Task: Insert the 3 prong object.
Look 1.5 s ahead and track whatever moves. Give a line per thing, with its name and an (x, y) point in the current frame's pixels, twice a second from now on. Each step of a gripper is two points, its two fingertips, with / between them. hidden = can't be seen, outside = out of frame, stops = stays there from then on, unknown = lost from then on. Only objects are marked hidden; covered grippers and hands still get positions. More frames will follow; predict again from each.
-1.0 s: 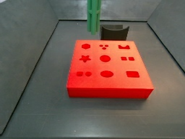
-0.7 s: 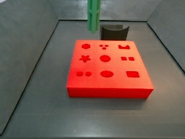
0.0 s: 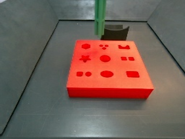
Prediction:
green three-prong peg: (100, 9) (101, 15) (106, 20) (104, 25)
robot gripper: outside (93, 2)/(111, 2) (98, 9)/(114, 8) (96, 16)/(113, 15)

